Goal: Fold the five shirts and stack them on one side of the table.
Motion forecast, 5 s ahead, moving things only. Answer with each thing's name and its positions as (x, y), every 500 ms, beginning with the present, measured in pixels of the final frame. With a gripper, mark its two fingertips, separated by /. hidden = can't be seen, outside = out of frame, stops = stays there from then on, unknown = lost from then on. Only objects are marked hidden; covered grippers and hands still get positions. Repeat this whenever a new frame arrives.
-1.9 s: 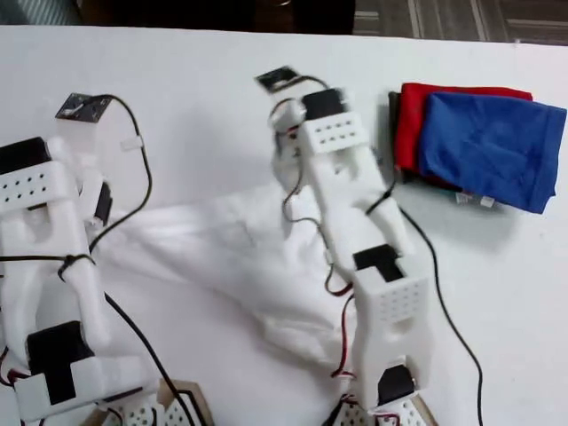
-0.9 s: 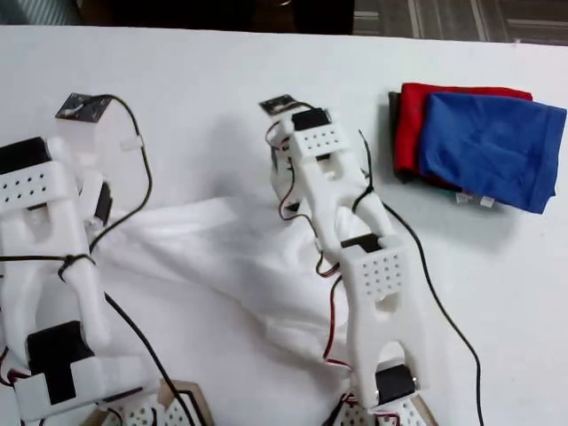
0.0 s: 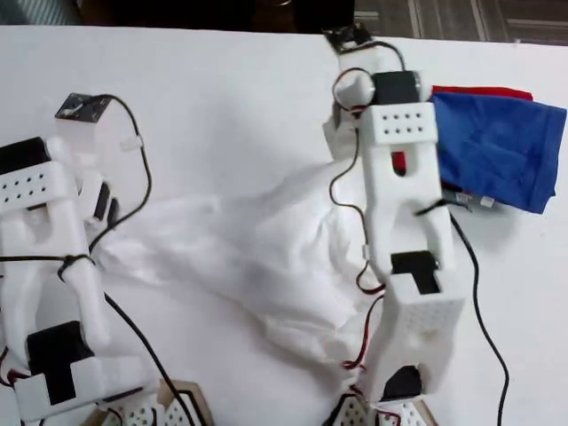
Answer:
left gripper: (89, 249)/(108, 241) (98, 247)/(134, 248) (120, 252)/(152, 259) (132, 246)/(165, 262) (133, 248)/(159, 263) (131, 250)/(154, 264) (128, 246)/(152, 260) (129, 239)/(156, 255) (132, 240)/(158, 255) (134, 240)/(153, 251) (136, 240)/(147, 246)

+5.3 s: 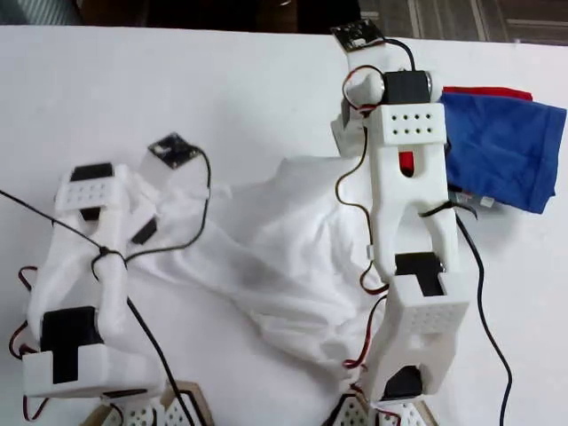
white printed T-shirt: (279, 248) (280, 224) (259, 246) (264, 252) (263, 254) (264, 249) (266, 245) (274, 218) (283, 194) (294, 183) (299, 185)
left gripper: (138, 240)/(144, 243) (111, 185)/(117, 188) (82, 148)/(91, 151) (104, 233)/(111, 235) (110, 241)/(116, 243) (107, 236)/(114, 238) (104, 231)/(111, 233) (64, 181)/(73, 185) (28, 141)/(40, 146) (11, 137)/(27, 142) (7, 140)/(23, 145)
right gripper: (361, 157)/(369, 155) (402, 92)/(411, 92) (411, 70)/(424, 68) (295, 161)/(316, 154) (278, 185)/(302, 176) (289, 169)/(305, 163) (300, 154)/(308, 151) (337, 100)/(351, 97) (387, 46)/(405, 43) (460, 8)/(481, 8) (480, 20)/(509, 21)

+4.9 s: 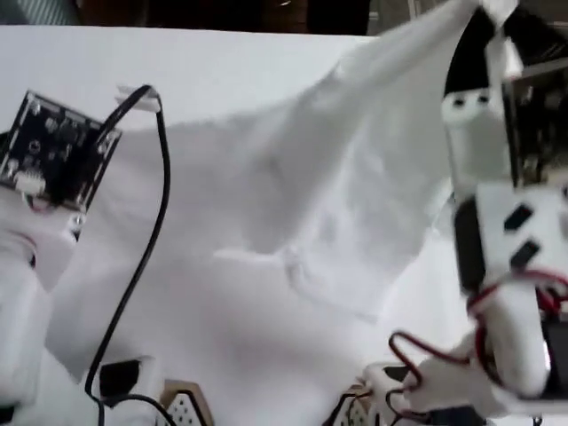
white printed T-shirt: (298, 179) (303, 206) (307, 233) (301, 241) (260, 185) (251, 158) (255, 166) (258, 168) (272, 168) (299, 209) (311, 233)
left gripper: (6, 135)/(22, 138) (12, 163)/(27, 170) (17, 191)/(32, 201) (22, 193)/(37, 204) (33, 100)/(47, 103) (66, 51)/(77, 54) (98, 84)/(106, 87) (93, 97)/(102, 100) (44, 98)/(56, 101) (15, 160)/(30, 165) (7, 205)/(21, 209)
right gripper: (481, 7)/(509, 8) (477, 71)/(507, 73) (472, 135)/(505, 137) (454, 158)/(485, 159) (392, 34)/(406, 31) (375, 6)/(387, 6) (367, 29)/(378, 27) (381, 26)/(392, 24) (426, 11)/(446, 12) (496, 87)/(529, 99) (523, 106)/(561, 123)

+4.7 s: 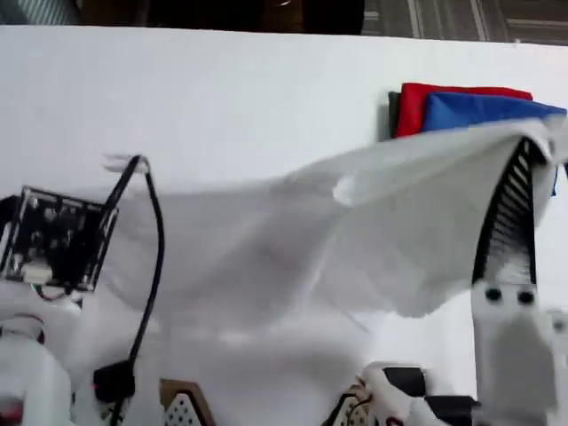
white printed T-shirt: (311, 235) (312, 231) (319, 214) (300, 254) (284, 217) (256, 174) (249, 184) (243, 197) (244, 207) (247, 213) (248, 219)
left gripper: (12, 197)/(29, 201) (4, 210)/(15, 214) (0, 203)/(4, 208) (0, 206)/(0, 210) (0, 176)/(18, 178) (34, 99)/(45, 102) (69, 101)/(79, 104) (106, 122)/(114, 124) (113, 148)/(120, 150) (109, 179)/(116, 181) (108, 227)/(115, 229)
right gripper: (525, 138)/(563, 155) (521, 84)/(560, 101) (529, 53)/(564, 72) (560, 171)/(566, 185) (504, 38)/(545, 55) (383, 0)/(398, 0) (364, 41)/(375, 40) (345, 90)/(354, 88) (348, 120)/(357, 118) (354, 124)/(363, 122) (356, 149)/(365, 147)

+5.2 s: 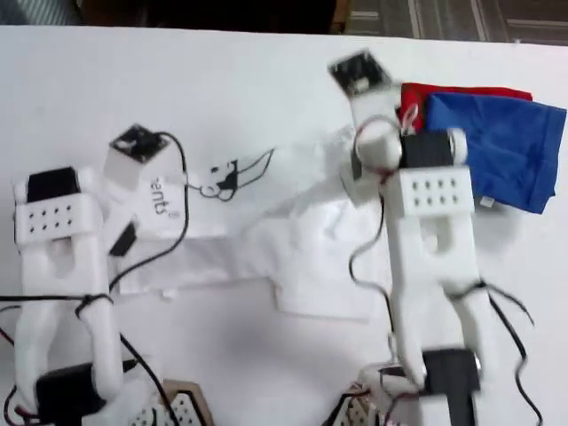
white printed T-shirt: (248, 222) (250, 228) (250, 231) (250, 234) (250, 234) (250, 234) (250, 232) (250, 231) (250, 231) (250, 229) (254, 228)
left gripper: (110, 249)/(117, 252) (117, 279)/(124, 282) (115, 288)/(122, 291) (114, 285)/(123, 288) (99, 256)/(114, 263) (99, 229)/(118, 233) (106, 211)/(125, 209) (99, 195)/(119, 191) (98, 199)/(119, 194) (91, 197)/(112, 193) (83, 172)/(105, 165)
right gripper: (355, 170)/(365, 168) (367, 247)/(377, 245) (371, 268)/(380, 265) (369, 276)/(381, 272) (367, 242)/(390, 236) (347, 213)/(373, 206) (338, 190)/(360, 184) (344, 178)/(367, 173) (329, 182)/(352, 175) (342, 179)/(365, 174) (359, 159)/(382, 155)

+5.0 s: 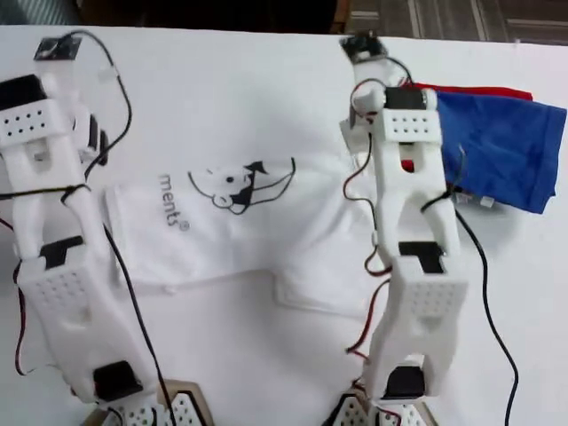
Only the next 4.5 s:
white printed T-shirt: (254, 228) (254, 228) (254, 228) (254, 228) (253, 227) (252, 225) (251, 222) (245, 219) stops
left gripper: (83, 172)/(105, 165) (92, 195)/(115, 194) (114, 252)/(135, 255) (118, 260)/(138, 263) (115, 254)/(135, 256) stops
right gripper: (359, 159)/(382, 155) (372, 166)/(399, 163) (356, 250)/(384, 243) (332, 303)/(356, 288) (321, 314)/(340, 297) (319, 288)/(333, 277) (317, 263)/(326, 257) (315, 217)/(323, 213) (310, 188)/(318, 185) (315, 166)/(336, 160)

